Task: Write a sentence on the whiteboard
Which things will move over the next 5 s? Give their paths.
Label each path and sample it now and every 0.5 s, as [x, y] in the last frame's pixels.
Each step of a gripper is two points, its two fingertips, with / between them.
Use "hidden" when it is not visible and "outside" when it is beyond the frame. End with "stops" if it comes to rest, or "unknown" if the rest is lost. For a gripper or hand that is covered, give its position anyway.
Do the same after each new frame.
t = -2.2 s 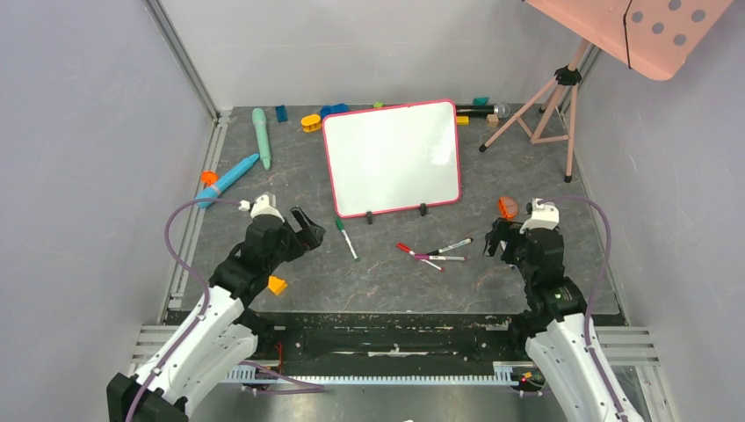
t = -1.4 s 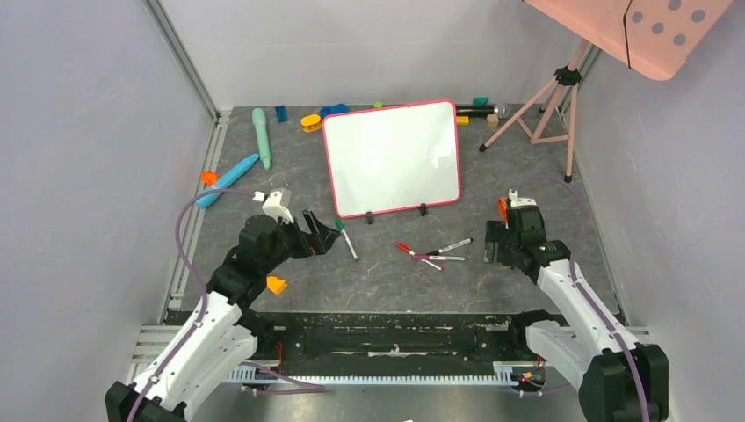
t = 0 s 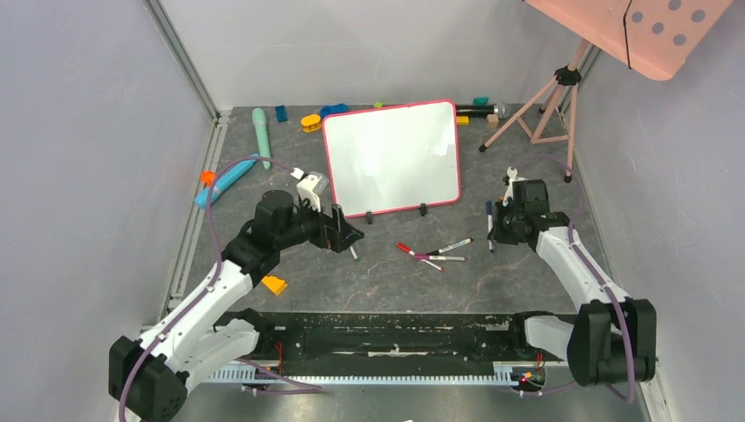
blue marker with white barrel: [490, 226] [460, 228] [431, 231] [401, 233] [399, 231] [397, 229] [396, 231] [397, 235] [398, 240] stops
blue marker cap: [489, 209] [457, 211] [424, 213] [392, 216] [399, 218] [406, 221] [404, 228] [394, 238] [383, 248] [378, 253] [376, 255]
robot's left gripper: [339, 224]/[362, 233] [362, 201]/[375, 231] [382, 193]/[385, 225] [391, 207]/[389, 228] [391, 215]/[389, 225] [386, 231]/[386, 232] [385, 243]/[385, 244] [382, 254]/[382, 254] [383, 258]/[383, 258] [380, 261]/[380, 262] [378, 262]/[378, 262]
robot's right gripper: [490, 237]/[490, 237] [447, 224]/[447, 224] [417, 244]/[417, 244] [406, 243]/[406, 243] [401, 244]/[401, 244] [393, 220]/[411, 226] [389, 213]/[405, 214] [389, 230]/[401, 229] [388, 242]/[399, 241] [390, 242]/[396, 242] [388, 249]/[391, 249]

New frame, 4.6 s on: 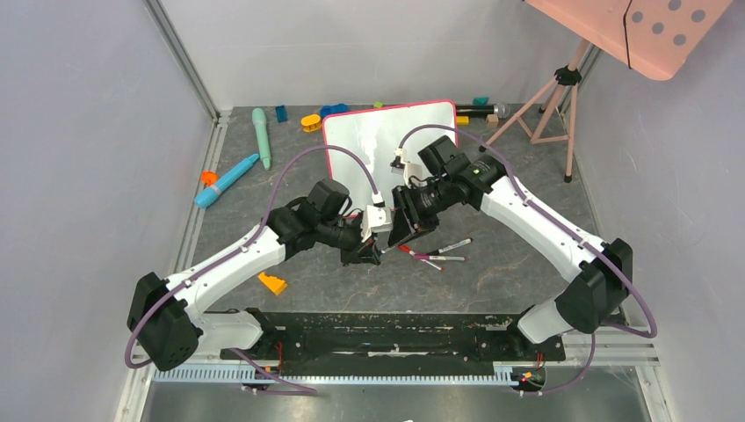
blue marker with white barrel: [397, 244] [397, 245] [399, 243] [430, 224] [447, 214] [456, 206] [464, 203] [476, 206] [482, 211] [484, 218] [484, 220]
robot's left gripper: [379, 260]/[379, 261] [377, 263]/[377, 264] [377, 259]/[377, 260] [389, 244]/[389, 244] [368, 262]/[368, 262] [367, 259]/[367, 259] [365, 251]/[371, 255] [362, 231]/[378, 240] [344, 196]/[371, 195] [327, 201]/[351, 195] [315, 170]/[341, 172]
robot's right gripper: [389, 244]/[395, 243] [389, 251]/[391, 250] [392, 247]/[393, 247] [419, 227]/[419, 227] [445, 216]/[445, 216] [453, 207]/[454, 207] [460, 203]/[460, 203] [473, 206]/[473, 206] [475, 208]/[475, 208] [479, 224]/[480, 225] [476, 217]/[477, 217]

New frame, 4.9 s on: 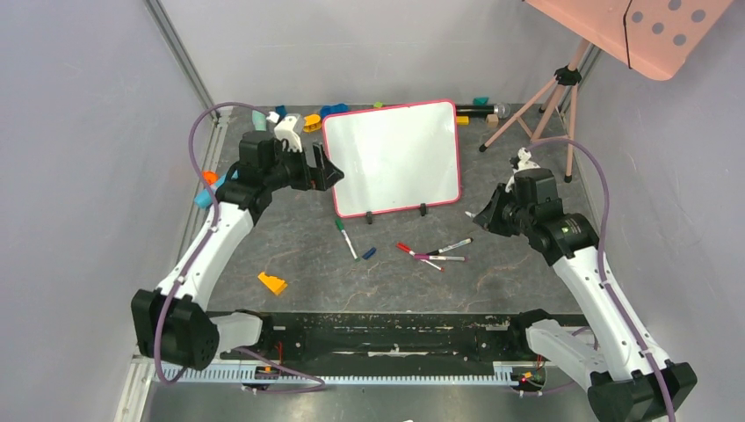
blue marker with white barrel: [484, 222] [480, 204] [476, 188] [470, 175] [465, 165] [461, 160] [461, 161] [461, 161] [460, 161] [458, 163] [468, 164]
robot's left gripper: [316, 172]/[341, 175] [308, 161]/[330, 161] [320, 164]/[336, 163] [321, 167]/[332, 161] [330, 167]/[334, 169] [336, 180]/[339, 183] [345, 193]/[346, 194] [348, 195]/[348, 195] [352, 199]/[352, 199] [355, 209]/[355, 209] [357, 209]/[357, 215]
robot's right gripper: [476, 219]/[477, 220] [472, 200]/[473, 200] [469, 187]/[469, 187] [462, 174]/[462, 174] [454, 163]/[454, 163] stops

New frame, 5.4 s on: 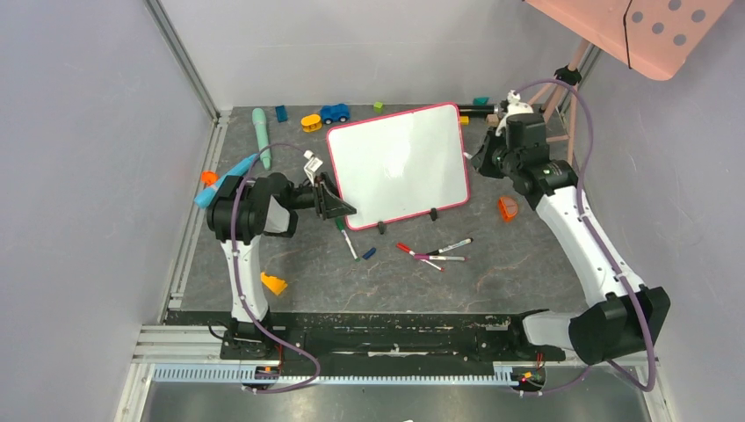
red-framed whiteboard: [398, 166] [398, 166] [398, 165] [398, 164] [400, 167] [403, 173] [405, 177] stops
blue marker with white barrel: [482, 163] [485, 147] [480, 145] [479, 148] [483, 161] [490, 172] [498, 176] [510, 168] [504, 158] [491, 149] [477, 142]
robot's left gripper: [356, 203]/[356, 210] [352, 187]/[353, 191] [350, 185]/[350, 185] [350, 186]/[351, 186] [351, 187]/[351, 188] [354, 194]/[354, 194] [365, 202]/[364, 205] [356, 210]/[356, 211] stops
robot's right gripper: [475, 160]/[476, 161] [477, 148]/[478, 148] [464, 143]/[465, 143] [455, 158]/[455, 158] [460, 164]/[461, 164] [465, 176]/[466, 176] [484, 179]/[485, 179] [501, 166]/[502, 166] [507, 156]/[508, 157] [496, 138]/[497, 138] [471, 140]/[472, 140]

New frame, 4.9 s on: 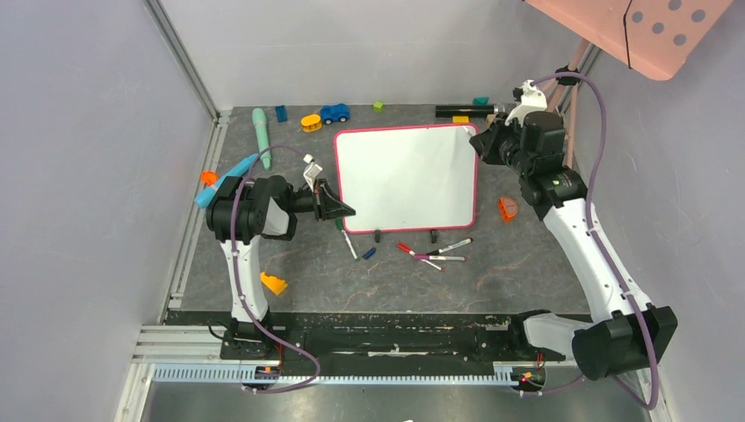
blue marker with white barrel: [481, 142] [463, 142] [450, 141] [448, 141] [448, 141] [448, 140] [447, 138] [446, 136] [440, 143] [426, 163] [404, 177]
robot's right gripper: [475, 139]/[475, 139] [460, 140]/[461, 140] [448, 137]/[449, 137] [446, 139]/[446, 138] [446, 138]/[446, 138] [447, 137]/[447, 137] [447, 136]/[448, 136] [445, 135]/[445, 135] [443, 135]/[443, 135] [435, 154]/[435, 154] [400, 182]/[400, 182]

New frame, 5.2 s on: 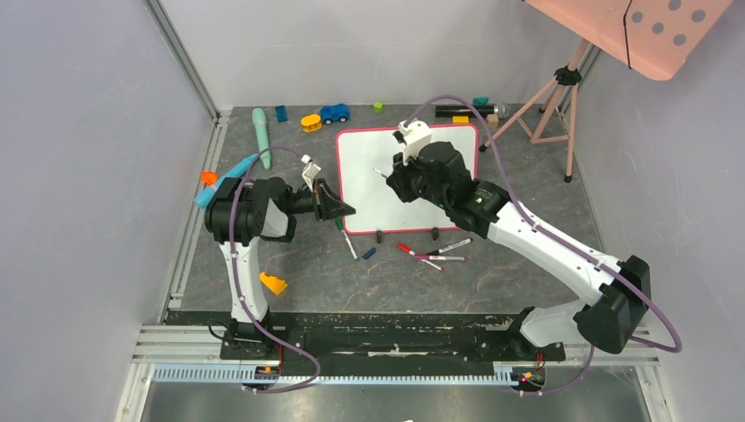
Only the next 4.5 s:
blue marker with white barrel: [391, 181] [391, 169] [389, 173] [387, 183] [383, 192] [376, 178] [368, 159] [365, 153] [362, 147] [361, 145]
robot's right gripper: [390, 178]/[391, 178] [388, 166]/[388, 166] [384, 170]/[385, 170] [384, 172]/[384, 172] [386, 203]/[387, 203] [367, 171]/[368, 171] [361, 154]/[362, 153] [362, 150]/[362, 150] [364, 147]/[364, 146] [363, 144]/[364, 144]

